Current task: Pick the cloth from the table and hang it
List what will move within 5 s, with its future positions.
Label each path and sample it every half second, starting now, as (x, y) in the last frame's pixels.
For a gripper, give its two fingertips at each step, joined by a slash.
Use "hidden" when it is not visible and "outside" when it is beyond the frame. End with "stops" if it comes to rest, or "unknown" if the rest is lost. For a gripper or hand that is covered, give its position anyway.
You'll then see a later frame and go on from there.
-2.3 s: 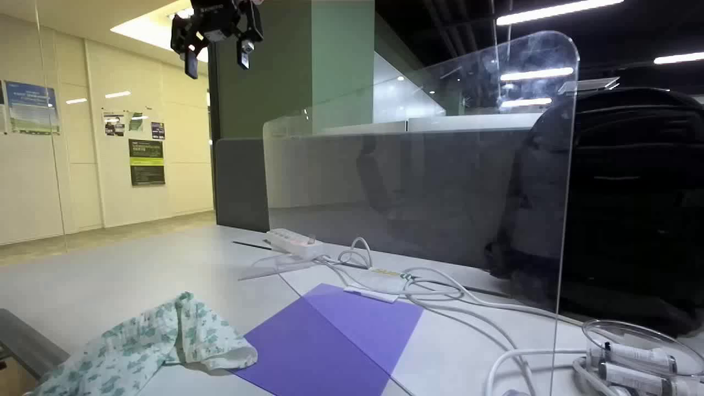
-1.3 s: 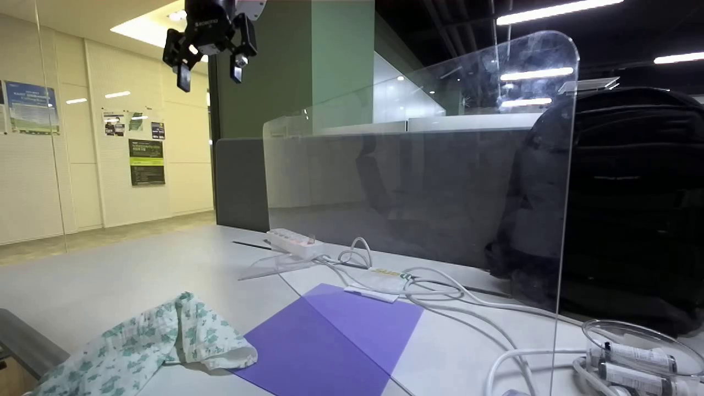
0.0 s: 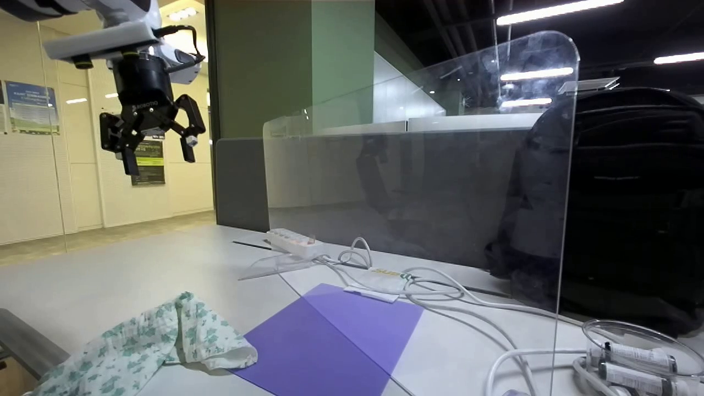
gripper: (188, 162)/(135, 174) (194, 171)/(142, 183) (199, 209)/(142, 213) (199, 226)/(139, 229) (202, 238)/(147, 243) (216, 267)/(165, 270) (211, 307)/(158, 308) (202, 329)/(173, 328) (191, 332)/(189, 332) (192, 318)/(188, 318) (197, 297)/(166, 298)

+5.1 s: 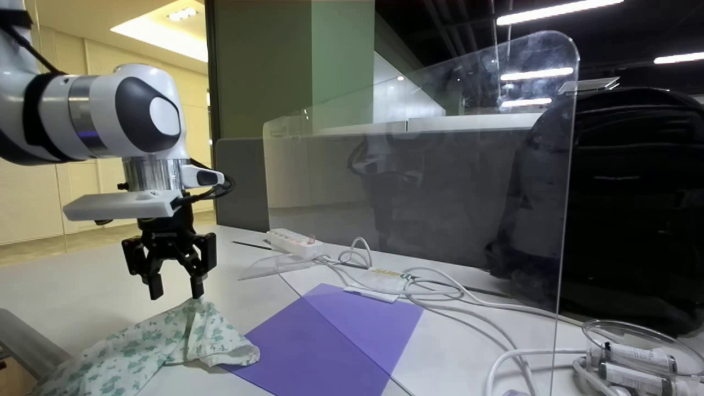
white cloth with green pattern: (151, 350) (151, 350) (151, 350) (145, 343) (147, 316) (159, 258) (176, 210) (217, 166) (249, 95) (281, 67) (278, 85)
gripper: (197, 295)/(160, 296) (195, 301)/(155, 302) (180, 313)/(166, 313) (170, 308)/(169, 308) (175, 241)/(175, 241) (173, 152)/(172, 152) (179, 142)/(178, 142) (225, 100)/(224, 100) (253, 29)/(253, 29) (279, 4)/(279, 4) (281, 21)/(280, 22)

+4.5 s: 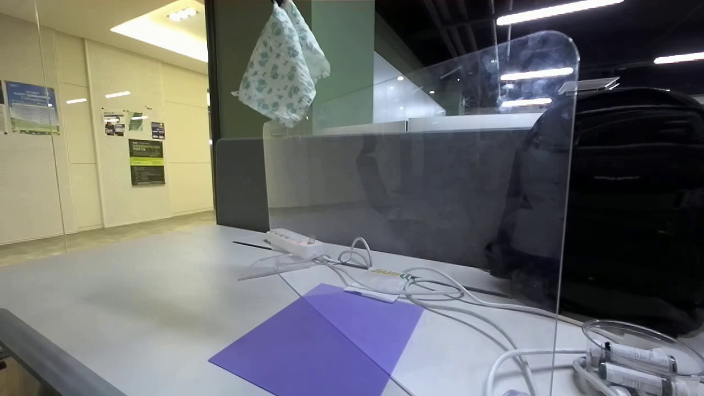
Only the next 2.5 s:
white cloth with green pattern: (284, 66) (278, 87) (287, 99) (295, 110) (299, 130) (302, 151)
gripper: (279, 4)/(279, 4) (281, 23)/(281, 23) (292, 34)/(292, 35) (303, 43)/(303, 44) (308, 48)/(307, 48) (316, 45)/(294, 55)

